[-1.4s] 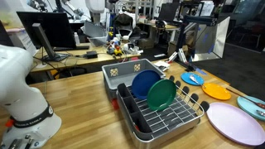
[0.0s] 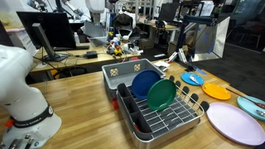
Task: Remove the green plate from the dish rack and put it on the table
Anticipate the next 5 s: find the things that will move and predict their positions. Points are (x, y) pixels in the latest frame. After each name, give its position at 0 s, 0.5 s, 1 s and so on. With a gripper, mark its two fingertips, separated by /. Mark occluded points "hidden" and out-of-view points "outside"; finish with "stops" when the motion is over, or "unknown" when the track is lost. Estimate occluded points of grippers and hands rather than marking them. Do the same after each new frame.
black two-finger gripper: outside outside outside outside outside (238, 87)/(241, 78) (237, 86)/(240, 77) (223, 82)/(223, 73) (211, 79)/(208, 70) (210, 79)/(207, 70) (194, 77)/(192, 68)

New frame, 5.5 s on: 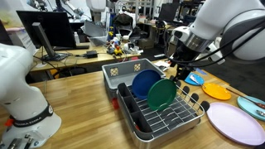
green plate: (161, 95) (161, 95) (162, 95) (162, 95) (162, 95) (162, 95) (162, 94) (163, 90) (164, 80) (167, 75) (171, 71)
black two-finger gripper: (175, 81)/(173, 72) (170, 81)/(167, 72) (168, 82)/(166, 74) (167, 82)/(166, 77) (167, 82)/(166, 80) (167, 82)/(166, 80) (167, 82)/(167, 80) (169, 78)/(168, 76) (170, 70)/(170, 68) (175, 67)/(175, 65) (182, 67)/(182, 65)

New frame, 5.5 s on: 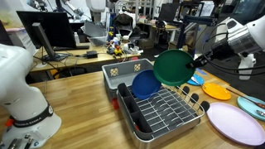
green plate: (174, 68) (188, 62) (188, 61) (180, 62) (182, 56) (192, 52) (203, 48) (203, 54) (207, 59) (206, 65) (200, 72)
black two-finger gripper: (187, 66)/(188, 65) (201, 62)/(201, 60) (201, 62)/(201, 60) (193, 64)/(194, 63) (195, 60)/(196, 59) (205, 56)/(205, 56) (214, 53)/(215, 54) (215, 58)/(215, 60) (218, 64)/(218, 66) (217, 69)/(218, 71) (209, 75)/(210, 77)

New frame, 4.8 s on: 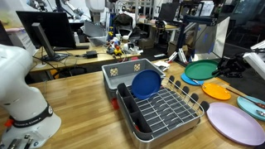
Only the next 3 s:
green plate: (202, 70) (196, 76) (194, 84) (190, 87) (188, 88) (186, 89) (185, 90)
black two-finger gripper: (212, 73)/(213, 75) (205, 78)/(206, 80) (201, 86)/(202, 88) (199, 88)/(200, 90) (197, 87)/(203, 91) (197, 85)/(206, 93) (196, 84)/(208, 94)

